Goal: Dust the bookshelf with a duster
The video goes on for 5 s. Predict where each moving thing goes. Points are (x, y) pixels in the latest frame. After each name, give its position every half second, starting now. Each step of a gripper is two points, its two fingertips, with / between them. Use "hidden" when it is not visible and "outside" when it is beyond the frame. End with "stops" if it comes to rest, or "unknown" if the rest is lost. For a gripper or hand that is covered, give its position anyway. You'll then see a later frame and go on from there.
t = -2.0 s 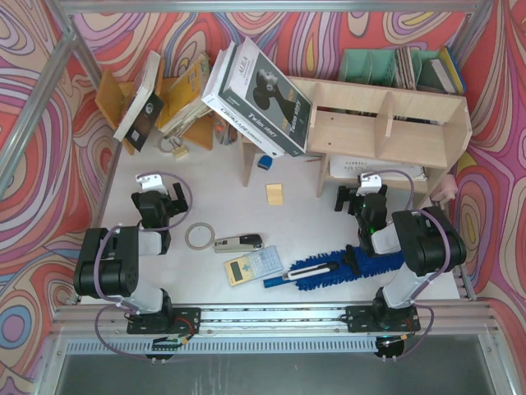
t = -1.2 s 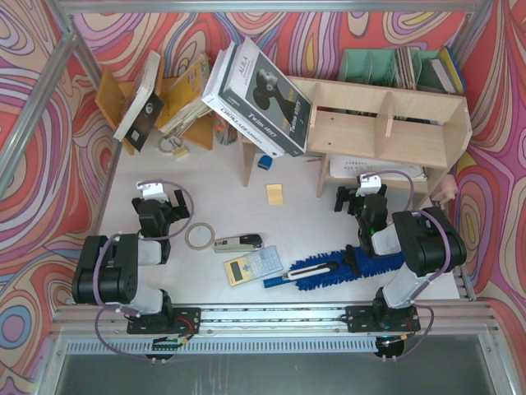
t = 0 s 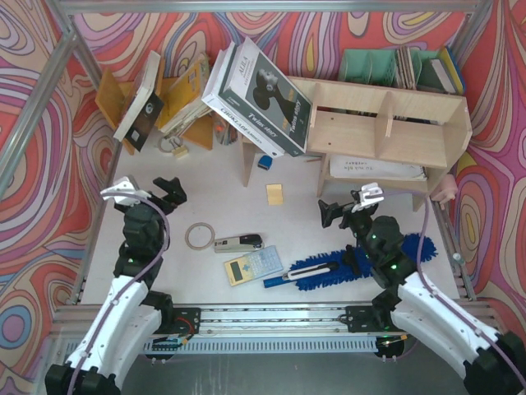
black T-shaped clip: (351, 260) (351, 260) (351, 260) (351, 260) (351, 260) (351, 260) (351, 260) (351, 260) (350, 260) (347, 256) (341, 244)
robot's left gripper: (150, 192)/(175, 179) (146, 202)/(163, 180) (158, 198)/(184, 182) (162, 201)/(191, 190) (164, 203)/(192, 192) (175, 196)/(204, 189) (168, 197)/(198, 190) stops
robot's right gripper: (321, 199)/(349, 190) (324, 207)/(350, 207) (307, 227)/(335, 228) (312, 243)/(338, 245) (335, 257)/(352, 259) (341, 255)/(353, 257) (340, 254)/(349, 255) (341, 256)/(349, 257) (344, 256)/(349, 256) (346, 250)/(348, 250) (344, 238)/(345, 238)

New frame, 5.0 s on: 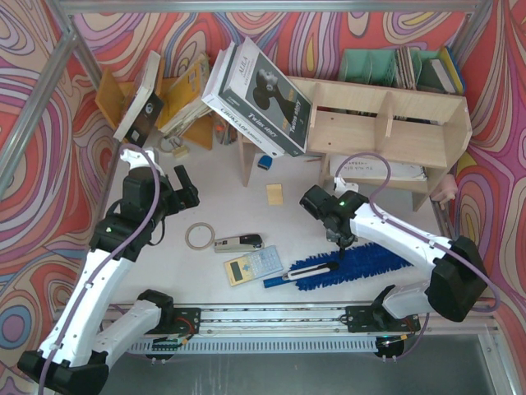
black T-shaped clip: (341, 244) (321, 233) (293, 234) (290, 241) stops
robot's right gripper: (344, 238)/(345, 238) (324, 227)/(324, 227) (295, 228)/(295, 228) (285, 233)/(295, 232) (294, 244)/(306, 248) (309, 260)/(321, 269) (311, 265)/(322, 275) (311, 264)/(321, 274) (312, 265)/(319, 272) (313, 264)/(319, 270) (313, 253)/(318, 259)

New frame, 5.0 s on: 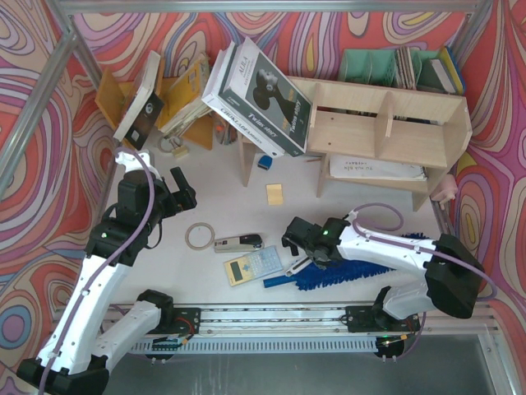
blue microfiber duster: (357, 263) (357, 263) (357, 263) (357, 263) (357, 263) (357, 263) (357, 263) (357, 261) (357, 258) (360, 249) (366, 231)
black and white utility knife: (310, 260) (314, 245) (318, 242) (321, 240) (321, 241) (321, 241) (321, 241) (321, 241) (321, 241) (321, 241) hidden
robot's left gripper: (162, 200)/(192, 191) (162, 199)/(192, 191) (163, 200)/(193, 191) (163, 200)/(193, 191) (164, 200)/(194, 191) (163, 200)/(193, 191) (165, 200)/(194, 192) (167, 201)/(196, 193) (173, 199)/(202, 192) (237, 205)/(267, 217) (264, 224)/(288, 246)
robot's right gripper: (313, 252)/(318, 258) (315, 238)/(320, 244) (323, 232)/(327, 238) (322, 225)/(334, 242) (326, 234)/(341, 255) (336, 250)/(351, 273) (334, 257)/(349, 279) (334, 260)/(346, 277) (341, 263)/(344, 269) (343, 252)/(346, 258) (345, 232)/(349, 238)

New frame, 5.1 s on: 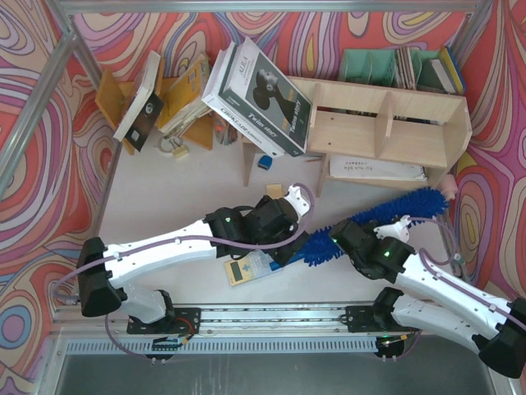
blue microfiber duster: (367, 228) (367, 222) (366, 220) (364, 217) (371, 215) (364, 188) (344, 134) (307, 78) (284, 92) (272, 108) (257, 98)
robot's left gripper: (267, 228)/(290, 251) (278, 239)/(297, 264) (285, 244)/(300, 266) (293, 258)/(297, 265) (294, 262)/(298, 269) (290, 254)/(296, 262) (282, 223)/(290, 229) (274, 186)/(283, 188) (252, 201)/(262, 203) (256, 220)/(265, 222) (229, 203)/(239, 204)
robot's right gripper: (346, 231)/(350, 237) (347, 225)/(350, 231) (346, 223)/(349, 229) (345, 222)/(348, 227) (353, 214)/(363, 234) (359, 180)/(384, 193) (350, 179)/(383, 174) (321, 199)/(351, 193) (315, 202)/(344, 194) stops

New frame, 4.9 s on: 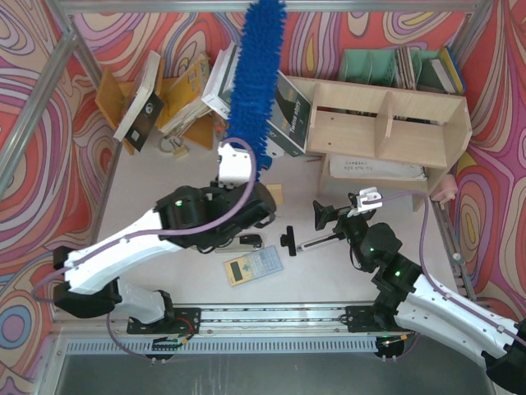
blue microfiber duster: (254, 95) (274, 112) (283, 119) (253, 99) (275, 116) (272, 112) (276, 114) (283, 122) (282, 121) (279, 118) (295, 129)
robot's left gripper: (234, 205)/(244, 206) (250, 212)/(259, 214) (255, 217)/(264, 219) (241, 206)/(251, 208) (249, 214)/(259, 216) (247, 214)/(256, 216) (250, 216)/(260, 218) (248, 214)/(257, 216) (255, 221)/(264, 224) (243, 210)/(252, 212) (263, 223)/(272, 226)
robot's right gripper: (316, 201)/(347, 193) (316, 201)/(347, 193) (316, 201)/(346, 194) (316, 201)/(347, 194) (320, 173)/(354, 169) (328, 181)/(362, 174) (338, 184)/(373, 176) (341, 184)/(376, 176) (340, 187)/(376, 178) stops

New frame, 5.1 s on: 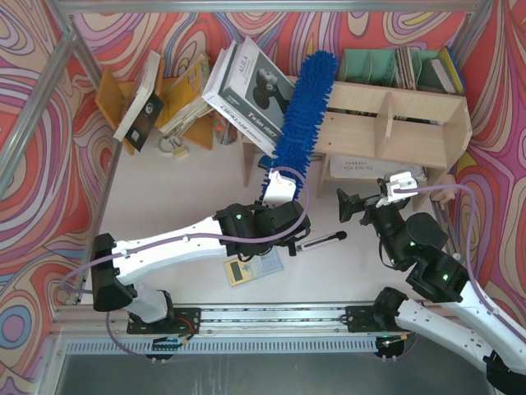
blue microfiber duster: (299, 132) (300, 126) (300, 120) (301, 115) (283, 119) (247, 117) (248, 124) (276, 142) (279, 141) (282, 140) (247, 112)
robot's left gripper: (267, 225)/(275, 228) (242, 206)/(251, 207) (262, 213)/(271, 215) (265, 207)/(274, 210) (232, 209)/(241, 213) (216, 204)/(225, 207) (218, 203)/(226, 205) (232, 209)/(239, 213) (221, 199)/(228, 202) (235, 202)/(242, 206) (218, 190)/(226, 192)

